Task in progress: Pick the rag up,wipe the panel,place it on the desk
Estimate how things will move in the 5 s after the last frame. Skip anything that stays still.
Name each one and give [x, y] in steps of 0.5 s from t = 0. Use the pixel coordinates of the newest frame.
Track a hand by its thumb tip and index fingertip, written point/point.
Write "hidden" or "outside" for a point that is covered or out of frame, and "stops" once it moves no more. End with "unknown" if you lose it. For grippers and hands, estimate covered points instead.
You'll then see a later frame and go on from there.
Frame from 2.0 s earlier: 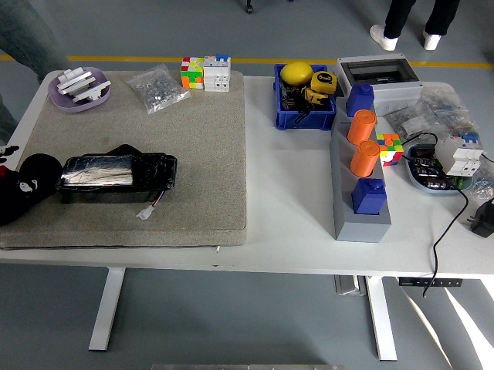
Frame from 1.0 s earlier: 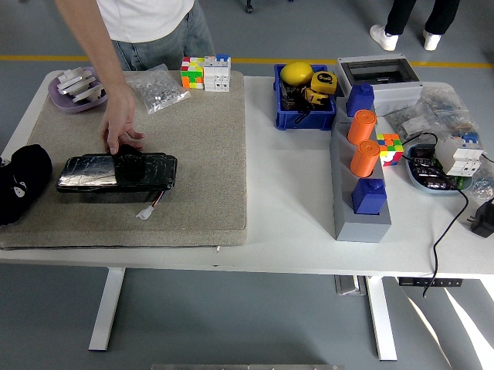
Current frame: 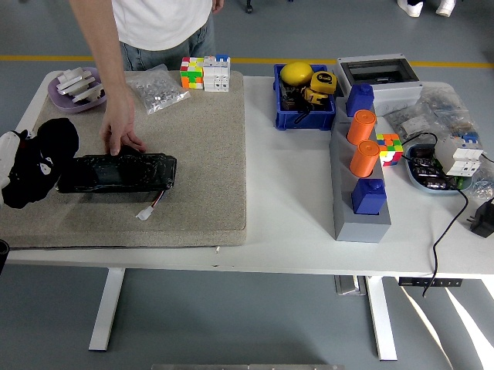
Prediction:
black rag: [41, 163] [55, 168] [85, 170] [119, 173] [145, 178] [160, 180] [134, 175] [99, 173] [62, 167] [45, 170] [73, 169]
white robot hand: [48, 167]/[37, 138] [61, 173]/[51, 143] [90, 175]/[83, 145] [124, 179]/[122, 148] [151, 184]/[151, 151] [166, 187]/[166, 154] [139, 181]/[137, 149] [103, 178]/[94, 147] [66, 173]/[54, 143] [50, 174]/[36, 146] [76, 174]/[66, 145]
human hand on the right: [214, 8]/[215, 13] [214, 9]/[215, 14] [216, 11]/[217, 17] [218, 9]/[218, 15] [218, 5]/[219, 10] outside [215, 17]/[215, 22] [213, 20]/[214, 25] stops

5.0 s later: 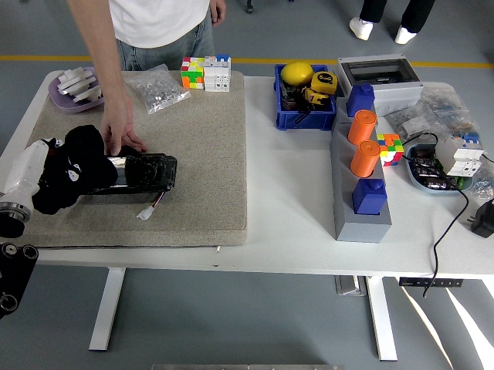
black rag: [73, 169] [119, 172] [151, 176] [145, 175] [110, 172] [76, 167] [56, 167] [90, 170] [129, 176] [153, 181] [145, 179]
white robot hand: [76, 174]/[66, 145] [124, 177]/[117, 146] [157, 183]/[152, 150] [151, 181]/[145, 149] [116, 178]/[106, 147] [80, 173]/[68, 143] [61, 172]/[49, 142] [96, 176]/[88, 144] [134, 183]/[130, 150] [159, 188]/[157, 154] [151, 186]/[148, 153]

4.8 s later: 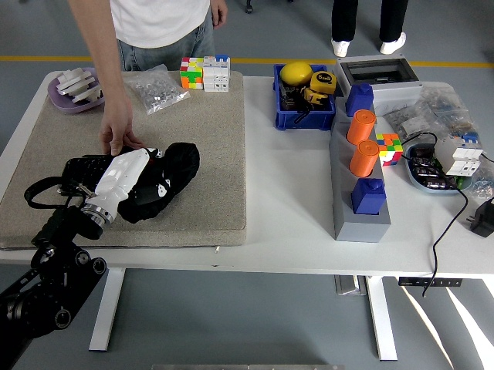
black rag: [159, 182] [125, 174] [83, 170] [46, 170] [33, 179] [23, 186] [28, 185] stops
white robot hand: [165, 189]/[164, 156] [130, 181]/[124, 149] [91, 177]/[81, 145] [51, 174]/[39, 144] [39, 184]/[26, 154] [29, 192]/[18, 161] [31, 193]/[22, 153] [16, 174]/[20, 160] [6, 165]/[21, 153] [2, 174]/[20, 157] [5, 181]/[12, 168]
human hand on the right: [215, 23]/[215, 29] [215, 23]/[215, 29] [215, 23]/[215, 29] [214, 22]/[214, 27] [217, 27]/[216, 36] [219, 32]/[217, 42] outside outside outside outside outside

